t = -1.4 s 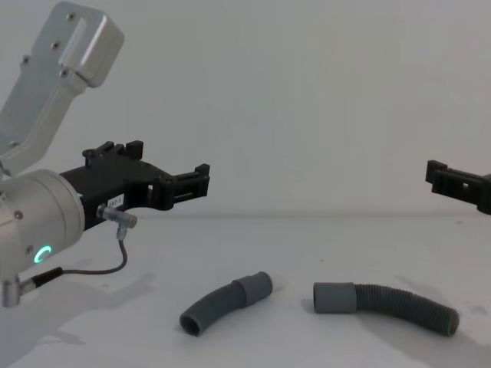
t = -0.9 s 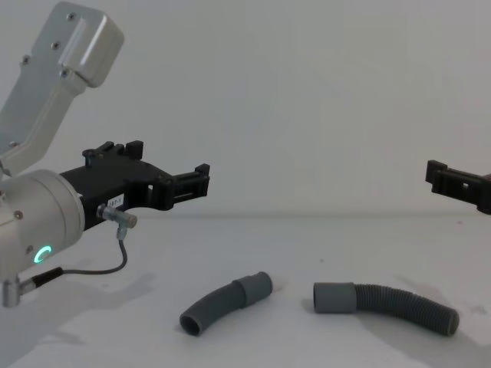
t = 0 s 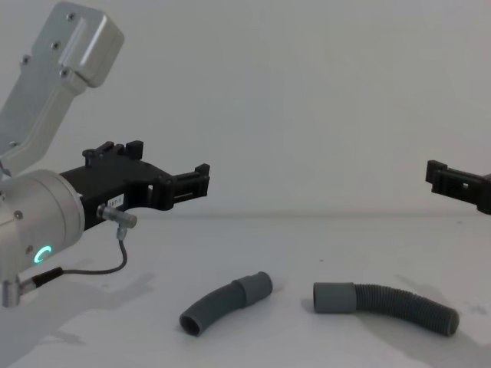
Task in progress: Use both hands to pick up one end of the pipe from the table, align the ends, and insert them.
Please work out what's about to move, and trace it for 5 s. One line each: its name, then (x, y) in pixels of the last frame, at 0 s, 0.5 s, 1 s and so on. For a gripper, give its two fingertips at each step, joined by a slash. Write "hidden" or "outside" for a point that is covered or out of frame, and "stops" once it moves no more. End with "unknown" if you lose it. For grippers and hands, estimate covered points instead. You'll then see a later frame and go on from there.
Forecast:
robot's left gripper: (140, 146)/(204, 170) (140, 146)/(204, 170) (140, 146)/(204, 171) (142, 147)/(206, 171) (159, 161)/(223, 181) (180, 179)/(241, 194) (187, 194)/(239, 219) (187, 206)/(236, 233) (199, 231)/(251, 258) (186, 254)/(239, 283) (200, 270)/(249, 300)
robot's right gripper: (430, 170)/outside (430, 170)/outside (430, 170)/outside (429, 168)/outside (409, 168)/(470, 155) (376, 184)/(427, 165) (369, 197)/(416, 178) (368, 209)/(414, 189) (363, 229)/(408, 209) (354, 250)/(398, 230) (354, 256)/(398, 237)

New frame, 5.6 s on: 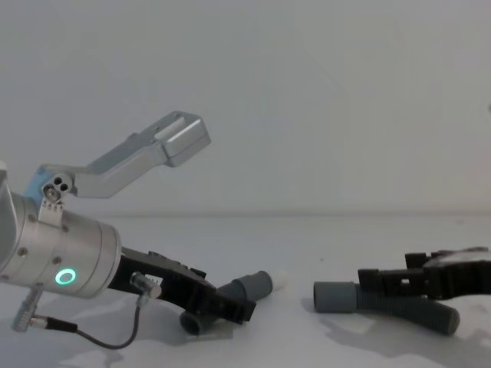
robot's left gripper: (204, 278)/(251, 309) (201, 275)/(248, 306) (200, 274)/(246, 304) (199, 273)/(246, 304) (199, 273)/(246, 304) (199, 273)/(246, 304) (199, 273)/(246, 304) (201, 274)/(248, 304) (207, 277)/(248, 304) (217, 283)/(238, 297) (219, 285)/(234, 294)
robot's right gripper: (361, 278)/(406, 260) (369, 298)/(413, 277) (375, 301)/(420, 279) (380, 310)/(424, 287) (378, 306)/(418, 284) (387, 299)/(407, 288) (392, 296)/(404, 290) stops

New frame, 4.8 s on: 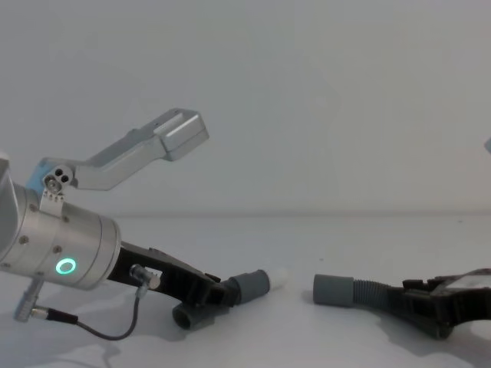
gray hose with white connector: (227, 294) (227, 294) (238, 269) (244, 249) (253, 230) (262, 212) (279, 209) (287, 209) stops
gray hose with wide socket: (384, 300) (384, 300) (385, 282) (401, 256) (427, 275) (452, 294) (449, 298) (447, 301) stops
robot's left gripper: (219, 285)/(234, 294) (219, 285)/(234, 294) (229, 260)/(243, 270) (237, 240)/(249, 251) (225, 229)/(234, 242) (250, 201)/(259, 216) (273, 194)/(281, 209) (276, 197)/(284, 212) stops
robot's right gripper: (392, 296)/(404, 290) (392, 296)/(404, 290) (393, 279)/(405, 272) (408, 250)/(421, 242) (437, 233)/(450, 225) (427, 215)/(440, 209) (415, 210)/(428, 203) (403, 218)/(432, 205) (414, 243)/(460, 217) (444, 281)/(487, 255) (437, 299)/(481, 276)

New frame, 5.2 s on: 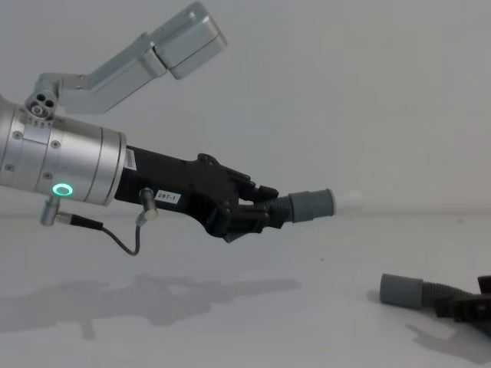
gray hose with wide socket: (446, 301) (446, 301) (445, 301) (445, 294) (443, 256) (441, 218) (436, 185) (435, 178) (441, 178) (439, 182) (433, 189)
robot's right gripper: (437, 305)/(480, 284) (437, 309)/(481, 288) (438, 309)/(477, 291) (448, 305)/(467, 296) (452, 303)/(465, 297) (453, 244)/(465, 237) (445, 186)/(455, 177) (444, 184)/(452, 173) (454, 181)/(464, 169) (447, 188)/(457, 175) (442, 194)/(452, 181)

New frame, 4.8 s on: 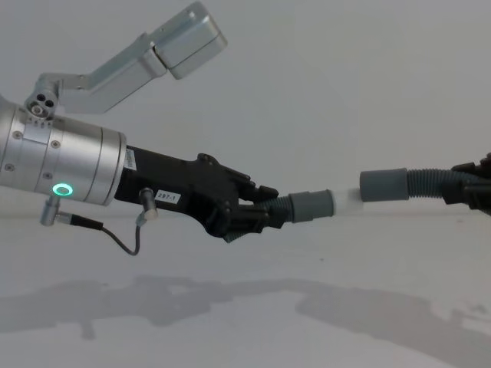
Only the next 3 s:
gray hose with wide socket: (435, 186) (431, 193) (435, 193) (438, 194) (440, 195) (431, 196) (423, 198)
robot's right gripper: (444, 191)/(453, 178) (439, 199)/(448, 186) (442, 202)/(451, 189) (451, 200)/(460, 187) (450, 200)/(460, 187) (444, 202)/(453, 188) (428, 203)/(438, 190)

